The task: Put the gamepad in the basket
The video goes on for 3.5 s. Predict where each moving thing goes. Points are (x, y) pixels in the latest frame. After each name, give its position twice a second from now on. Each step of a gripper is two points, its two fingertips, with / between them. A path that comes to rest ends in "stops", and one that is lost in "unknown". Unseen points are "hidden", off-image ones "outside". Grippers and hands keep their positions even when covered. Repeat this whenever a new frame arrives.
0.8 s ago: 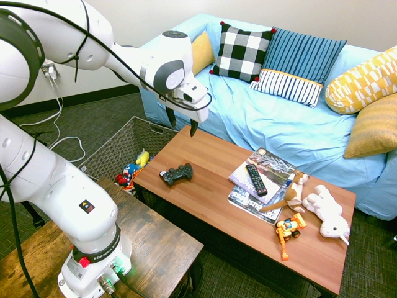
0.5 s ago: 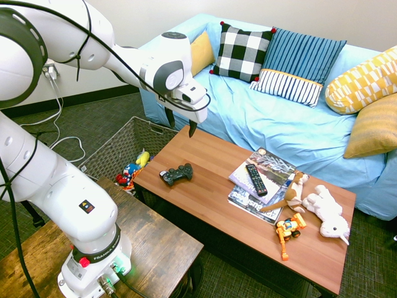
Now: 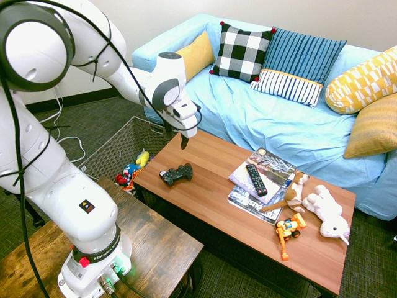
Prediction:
black gamepad: (177, 174) (177, 174) (177, 174) (177, 174) (177, 174) (169, 166) (150, 146) (132, 129)
gripper: (184, 146)/(172, 136) (181, 165)/(171, 153) (182, 177)/(174, 166) (184, 181)/(177, 169) (183, 179)/(177, 169) (184, 175)/(179, 168) (178, 151)/(172, 144) (139, 127)/(131, 124)

